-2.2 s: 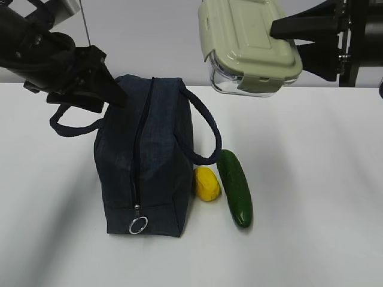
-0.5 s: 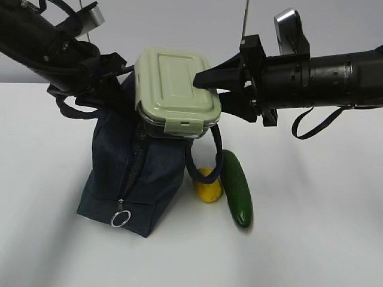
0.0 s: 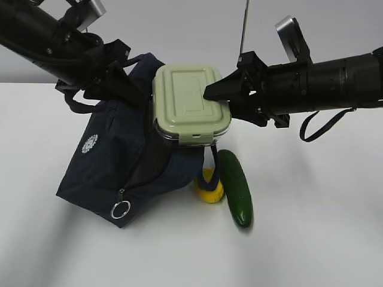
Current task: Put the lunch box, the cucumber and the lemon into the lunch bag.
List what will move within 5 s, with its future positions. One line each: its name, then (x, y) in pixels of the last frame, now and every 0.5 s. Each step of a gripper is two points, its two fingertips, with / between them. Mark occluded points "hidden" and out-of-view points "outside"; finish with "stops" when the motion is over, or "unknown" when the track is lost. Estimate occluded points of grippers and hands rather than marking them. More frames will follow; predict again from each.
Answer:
navy lunch bag: (130, 146) (142, 131) (161, 126) (155, 131) (157, 134) (157, 135) (157, 136) (158, 140) (156, 139) (152, 138) (150, 137)
green-lidded lunch box: (191, 105) (197, 108) (189, 112) (174, 138) (170, 144) (169, 145) (169, 147) (171, 151) (168, 150) (164, 150) (162, 151)
green cucumber: (236, 188) (237, 188) (238, 188) (245, 189) (263, 188) (264, 187) (264, 187) (266, 188) (264, 188) stops
yellow lemon: (209, 185) (204, 186) (199, 186) (199, 186) (198, 186) (199, 186) (206, 185) (228, 183) (221, 187) stops
robot's left gripper: (142, 101)/(142, 101) (160, 83)/(160, 83) (168, 77)/(169, 77) (173, 90)/(173, 90) (175, 88)/(175, 88) (176, 91)/(176, 91) (176, 91)/(176, 91) (176, 92)/(176, 92) (168, 89)/(168, 89) (156, 86)/(156, 86) (155, 87)/(155, 87)
robot's right gripper: (205, 95)/(217, 109) (209, 100)/(222, 112) (196, 101)/(209, 113) (176, 120)/(188, 131) (174, 132)/(186, 142) (173, 130)/(185, 141) (174, 130)/(187, 141) (173, 126)/(186, 137) (171, 120)/(182, 131) (171, 117)/(184, 124) (195, 115)/(210, 119)

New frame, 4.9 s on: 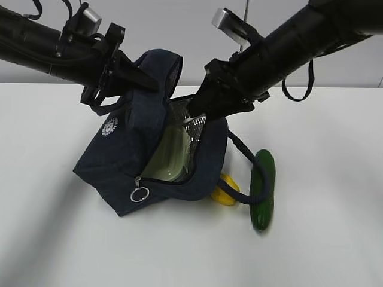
navy lunch bag: (151, 138) (144, 135) (132, 137) (120, 138) (109, 141) (104, 142) (103, 142) (101, 143) stops
robot's left gripper: (155, 87)/(155, 87) (139, 85)/(139, 85) (110, 107)/(110, 106) (92, 112)/(92, 112) (85, 120)/(85, 120) (82, 123)/(83, 123) (82, 123)/(82, 123) (81, 126)/(81, 125) stops
robot's right gripper: (189, 113)/(203, 117) (222, 113)/(240, 115) (239, 116)/(258, 115) (243, 116)/(264, 117) (255, 134)/(277, 135) (264, 165)/(289, 168) (255, 158)/(280, 162) (247, 172)/(279, 177) (246, 187)/(277, 192) (244, 184)/(274, 189) (249, 186)/(270, 189)

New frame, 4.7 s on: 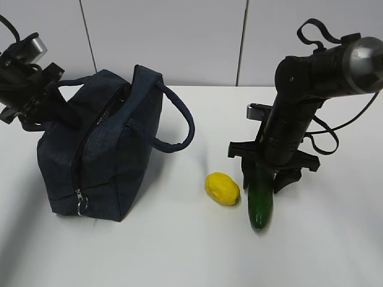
navy lunch bag: (99, 144) (99, 144) (101, 143) (105, 142) (106, 141) (112, 139) (117, 138) (116, 138) (115, 138) (114, 139) (113, 140)
green-lidded lunch box: hidden hidden hidden hidden hidden hidden (123, 152) (123, 151) (122, 151) (118, 152) (114, 152)
green cucumber: (261, 189) (262, 192) (254, 174) (217, 117) (166, 64) (128, 90) (128, 111) hidden hidden hidden (105, 142)
robot's left gripper: (80, 127)/(80, 127) (79, 128)/(80, 128) (84, 123)/(84, 123) (94, 111)/(94, 111) (94, 110)/(95, 110) (99, 103)/(99, 103) (103, 93)/(104, 93) (104, 92)/(104, 92) (104, 92)/(104, 92) (99, 103)/(99, 102) (95, 110)/(95, 110)
robot's right gripper: (246, 185)/(272, 189) (251, 187)/(270, 190) (253, 175)/(274, 178) (199, 107)/(217, 116) (154, 50)/(169, 67) (122, 78)/(136, 95) (123, 103)/(136, 118) (119, 104)/(138, 124) (114, 102)/(135, 122) (146, 117)/(172, 126) (199, 124)/(226, 121)

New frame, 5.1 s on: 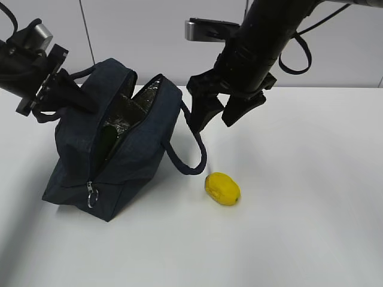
navy lunch bag: (113, 141) (103, 142) (93, 143) (83, 145) stops
yellow lemon: (223, 188) (223, 188) (223, 188) (223, 188) (223, 189) (223, 189) (223, 189) (221, 191) (217, 179) (165, 125) (112, 71)
robot's left gripper: (94, 111)/(94, 110) (63, 123)/(63, 123) (60, 124)/(60, 124) (60, 124)/(60, 124) (60, 124)/(60, 124) (60, 124)/(60, 124) (60, 124)/(60, 123) (60, 124)/(60, 123) (60, 124)/(60, 123) (60, 124)/(60, 123) (62, 121)/(62, 121)
robot's right gripper: (196, 128)/(223, 123) (199, 138)/(226, 129) (207, 146)/(234, 135) (214, 178)/(237, 165) (214, 193)/(236, 179) (210, 193)/(231, 179) (210, 201)/(232, 187) (213, 200)/(230, 189) (211, 188)/(226, 179) (174, 137)/(192, 135) (86, 55)/(108, 69)

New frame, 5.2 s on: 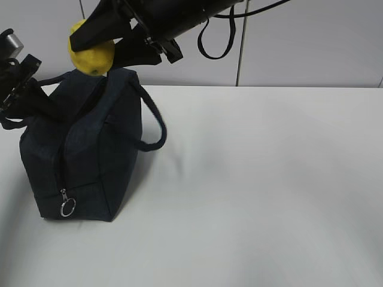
navy lunch bag: (83, 145) (84, 144) (85, 144) (88, 144) stops
yellow lemon: (92, 49) (99, 46) (99, 79) (107, 98) (114, 107) (99, 118) (89, 123) (89, 117) (89, 117) (90, 119) (91, 123)
robot's left gripper: (63, 120)/(63, 120) (64, 119)/(64, 119) (67, 115)/(67, 115) (68, 113)/(68, 113) (70, 111)/(70, 111) stops
robot's right gripper: (77, 46)/(98, 63) (87, 38)/(108, 52) (78, 68)/(94, 83) (107, 113)/(124, 118) (105, 106)/(124, 114) (96, 99)/(123, 112) (105, 104)/(131, 114) (138, 91)/(167, 96) (125, 91)/(156, 99) (116, 105)/(146, 114) (117, 105)/(143, 113)

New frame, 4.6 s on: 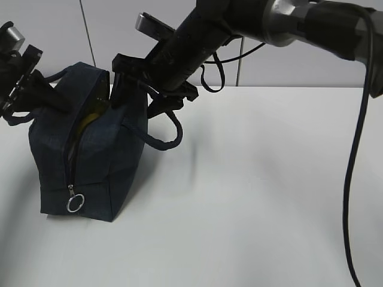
navy lunch bag: (89, 142) (90, 142) (104, 141) (150, 128) (190, 116) (214, 124) (216, 133) (215, 135) (215, 136) (214, 138) (212, 139)
green-lidded lunch box: hidden hidden (119, 152) (156, 143) (191, 133) (216, 143) (219, 146) (219, 147) (218, 147) (216, 147) (214, 148)
yellow lemon: (90, 120) (92, 124) (102, 123) hidden hidden hidden hidden hidden hidden hidden hidden
robot's left gripper: (70, 111)/(70, 110) (71, 111)/(71, 111) (86, 111)/(87, 111) (131, 99)/(131, 99) (167, 85)/(167, 85) (194, 95)/(194, 95) (199, 99)/(199, 98) (197, 101)/(200, 95) (199, 104)/(206, 84) (180, 93)/(186, 72) (142, 100)/(151, 87)
robot's right gripper: (116, 105)/(146, 114) (122, 107)/(141, 113) (151, 121)/(151, 121) (189, 89)/(189, 89) (226, 72)/(226, 72) (247, 81)/(247, 81) (250, 98)/(250, 98) (249, 99)/(252, 99) (230, 102)/(258, 99) (236, 75)/(263, 73) (255, 19)/(285, 17)

